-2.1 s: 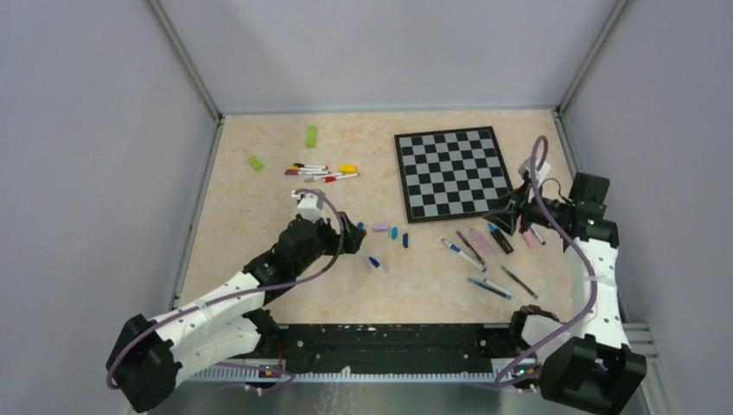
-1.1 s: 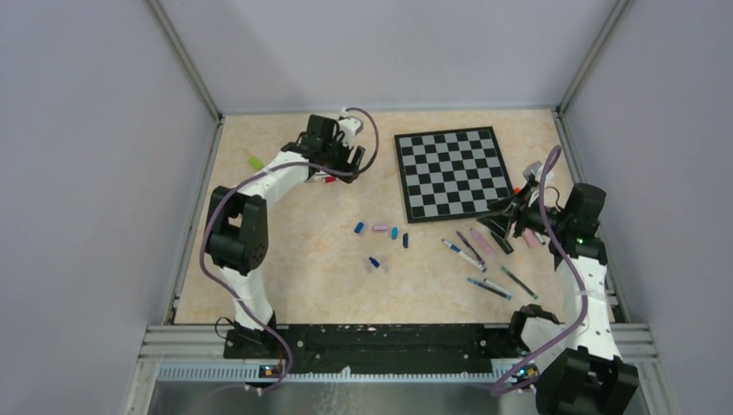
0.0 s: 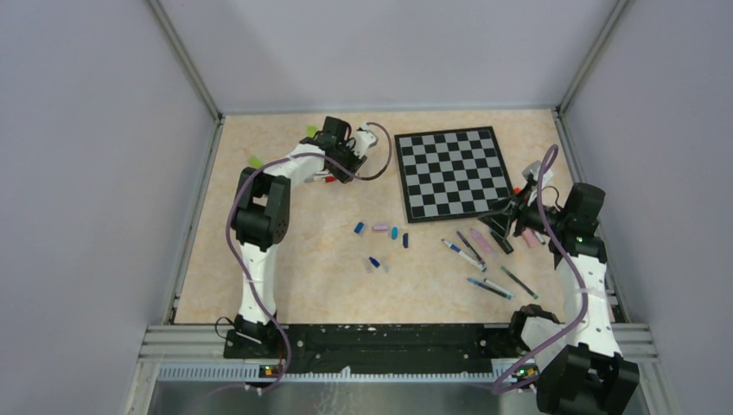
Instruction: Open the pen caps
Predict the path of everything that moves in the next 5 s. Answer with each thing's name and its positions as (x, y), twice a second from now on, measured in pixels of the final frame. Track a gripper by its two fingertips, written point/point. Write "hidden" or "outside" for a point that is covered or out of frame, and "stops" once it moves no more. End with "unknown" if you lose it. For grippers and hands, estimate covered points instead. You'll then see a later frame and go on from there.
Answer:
white marker with red tip: (344, 177) (344, 177) (345, 182) (340, 183) (335, 187) (364, 205) (408, 229) (433, 237) (442, 233) stops
red pen cap: (329, 180) (329, 180) (333, 192) (332, 197) (329, 202) (358, 222) (401, 248) (426, 257) (436, 254) (442, 253) (444, 254)
robot's left gripper: (346, 174)/(351, 179) (346, 175)/(349, 179) (346, 182)/(349, 185) (337, 193)/(338, 194) (333, 201)/(333, 201) (355, 216)/(355, 216) (410, 248)/(410, 248) (437, 243)/(437, 243) (445, 243)/(445, 243) (426, 241)/(442, 258) (442, 252)/(451, 265)
robot's right gripper: (480, 214)/(489, 205) (480, 214)/(489, 205) (480, 214)/(489, 204) (480, 214)/(489, 204) (479, 216)/(488, 206) (470, 228)/(477, 214) (453, 237)/(455, 225) (442, 235)/(444, 228) (437, 234)/(437, 233) (437, 237)/(437, 236) (437, 240)/(437, 240)

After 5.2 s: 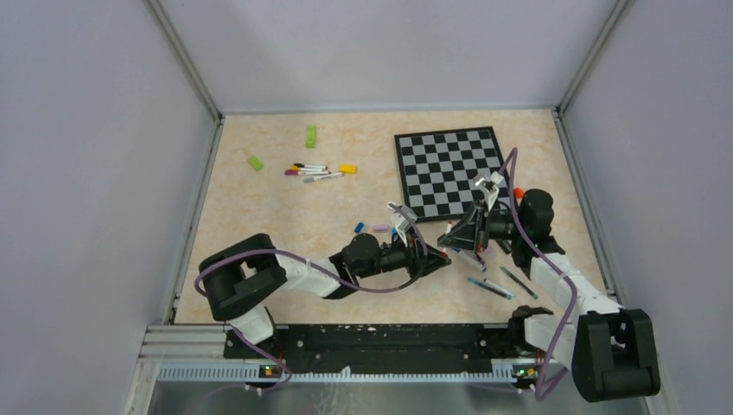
white marker with red tip: (448, 235) (447, 228) (446, 215) (444, 205) (442, 200) (441, 198) (442, 202) (443, 213) (441, 221) (439, 225) (438, 226)
red pen cap: (444, 255) (444, 248) (443, 235) (440, 225) (439, 220) (439, 218) (440, 223) (440, 234) (437, 241) stops
robot's left gripper: (449, 257)/(451, 259) (451, 241)/(451, 241) (448, 239)/(448, 239) (446, 238)/(446, 238) (442, 226)/(442, 226) (442, 220)/(442, 220) (447, 229)/(447, 229) (443, 278)/(447, 289) (422, 259)/(432, 280) (440, 241)/(447, 254) (445, 248)/(449, 255)
robot's right gripper: (437, 240)/(437, 240) (437, 219)/(437, 218) (437, 215)/(437, 214) (436, 213)/(436, 212) (433, 199)/(433, 198) (432, 191)/(432, 191) (432, 205)/(432, 205) (434, 214)/(434, 213) (433, 223)/(433, 223) (428, 231)/(428, 231) (427, 230)/(427, 229)

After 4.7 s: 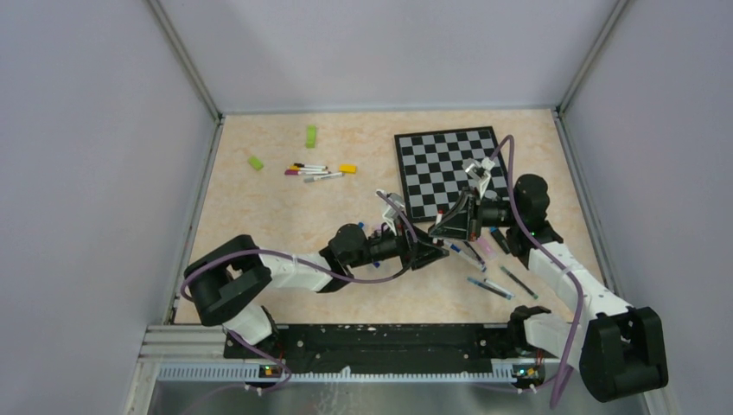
white marker with red tip: (438, 226) (438, 226) (433, 197) (429, 164) (440, 135) (489, 192) (511, 240) (521, 262) stops
red pen cap: (434, 245) (434, 246) (432, 219) (429, 196) hidden hidden hidden hidden hidden hidden hidden
robot's left gripper: (445, 243)/(449, 251) (446, 250)/(447, 252) (444, 218)/(445, 219) (442, 201)/(443, 202) (440, 312)/(441, 312) (416, 269)/(417, 270) (393, 265)/(395, 265) (384, 265)/(385, 265) (382, 264)/(383, 265) (382, 264)/(383, 265) (389, 270)/(390, 270)
robot's right gripper: (428, 231)/(427, 230) (427, 231)/(427, 231) (423, 193)/(423, 193) (419, 175)/(419, 175) (425, 125)/(426, 124) (484, 194)/(484, 193) (513, 250)/(514, 249) (524, 269)/(524, 269) (522, 269)/(524, 267) (519, 269)/(522, 266) (505, 239)/(509, 235)

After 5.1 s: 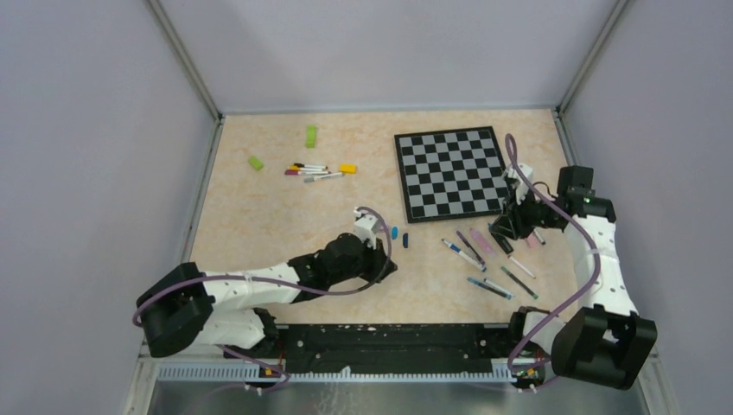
robot's left gripper: (394, 266)/(395, 266) (399, 258)/(401, 258) (393, 259)/(399, 259) (394, 253)/(401, 253) (343, 216)/(373, 217) (326, 174)/(352, 182) (328, 174)/(339, 181) (324, 175)/(332, 181) stops
robot's right gripper: (490, 228)/(494, 223) (475, 224)/(479, 219) stops

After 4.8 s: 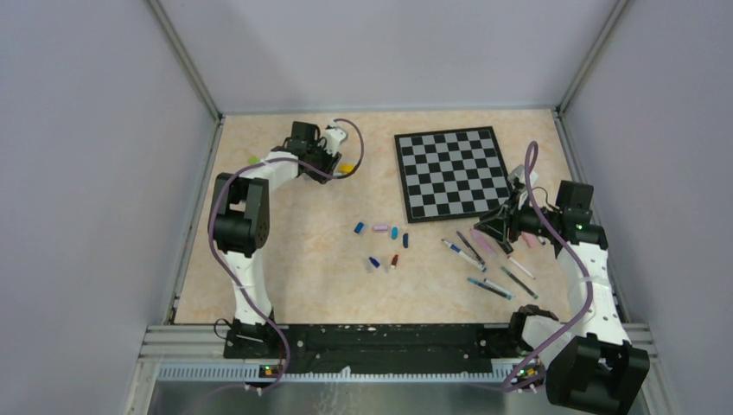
white marker with grey tip: (328, 177) (328, 177) (323, 187) (317, 203) (313, 216) (309, 224) (303, 231) (298, 238) (299, 237) (301, 236) (312, 232)
grey pen cap: (310, 180) (310, 180) (312, 199) (312, 218) (309, 232) (307, 240) (306, 247) (305, 253) (305, 252) (306, 251) (315, 249)
robot's left gripper: (323, 172)/(331, 178) (325, 175)/(331, 180) (325, 183)/(327, 184) (317, 203)/(322, 204) (313, 214)/(317, 214) (306, 227)/(313, 227) (297, 230)/(315, 229) (289, 236)/(305, 231) (294, 247)/(303, 243) (300, 241)/(303, 240) (304, 238)/(305, 237)

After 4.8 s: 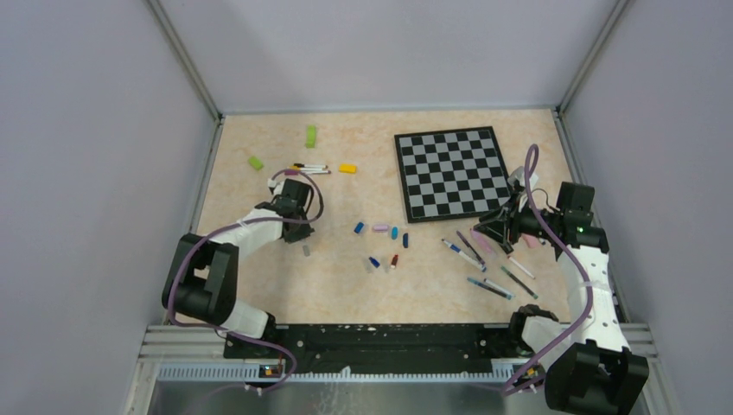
white marker with grey tip: (302, 235) (332, 227) (361, 220) (404, 221) (426, 221) (431, 223) (430, 224) (429, 222) (429, 219) (434, 181) (445, 148)
grey pen cap: (307, 250) (332, 246) (358, 242) (398, 245) (422, 246) (428, 248) (428, 251) (429, 249) (431, 246) hidden hidden
robot's left gripper: (303, 238)/(304, 237) (314, 231)/(315, 231) (353, 223)/(353, 223) (406, 229)/(406, 229) (428, 230)/(428, 231) (430, 228)/(433, 230) (408, 239)/(423, 252) (431, 249)/(435, 254) (438, 249)/(438, 249) (440, 215)/(440, 215) (443, 310)/(443, 310)
robot's right gripper: (475, 225)/(479, 219) (465, 235)/(467, 228) (443, 237)/(443, 229) (429, 222)/(432, 216) (425, 218)/(429, 216) (425, 215)/(426, 215) (424, 218)/(425, 217) (424, 218)/(425, 217) (424, 213)/(424, 213) (422, 176)/(422, 175) (441, 131)/(442, 131)

